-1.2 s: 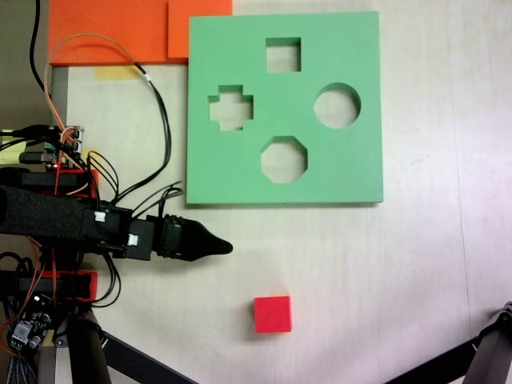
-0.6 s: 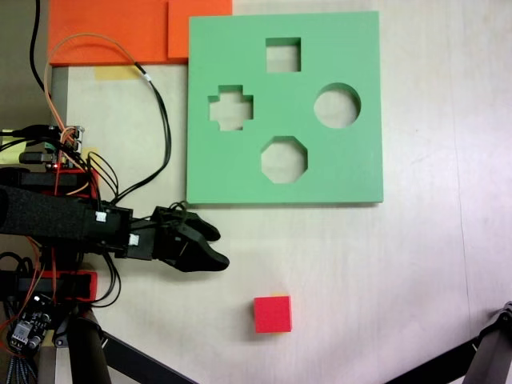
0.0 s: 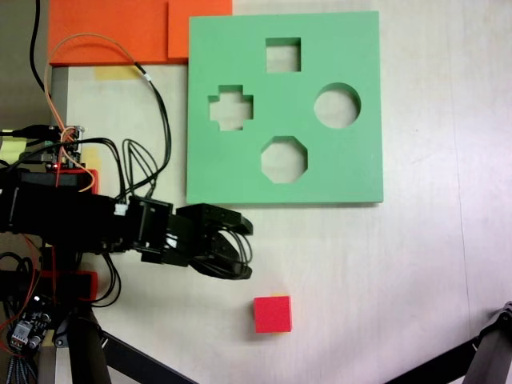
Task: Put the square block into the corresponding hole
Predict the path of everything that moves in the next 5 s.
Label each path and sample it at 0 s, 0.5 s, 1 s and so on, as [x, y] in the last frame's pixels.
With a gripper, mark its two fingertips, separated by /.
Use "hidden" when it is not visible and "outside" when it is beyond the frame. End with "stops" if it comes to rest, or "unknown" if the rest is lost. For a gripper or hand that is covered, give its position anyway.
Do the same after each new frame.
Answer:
red square block: [273, 314] [273, 314] [273, 314] [273, 314] [270, 290] hidden hidden [279, 96] [274, 60] [282, 49] [283, 48]
gripper: [250, 273]/[250, 245] [260, 326]/[258, 273] [275, 338]/[273, 285] [277, 338]/[276, 288] [270, 313]/[272, 282] [255, 297]/[256, 268] [268, 256]/[267, 225] [274, 106]/[273, 75] [274, 82]/[274, 53] [284, 71]/[282, 42] [292, 84]/[289, 42]

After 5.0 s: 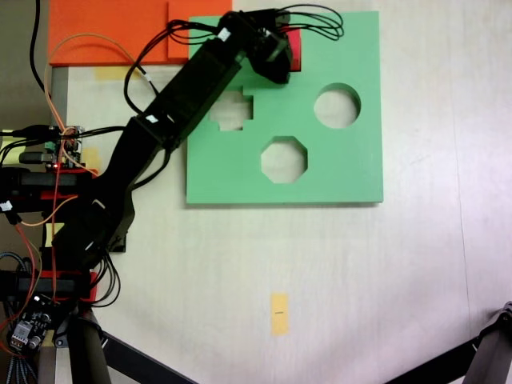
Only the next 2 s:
gripper: [292, 84]/[289, 42] [279, 86]/[261, 34] [321, 165]/[274, 147] [297, 212]/[256, 213] [233, 226]/[210, 230]

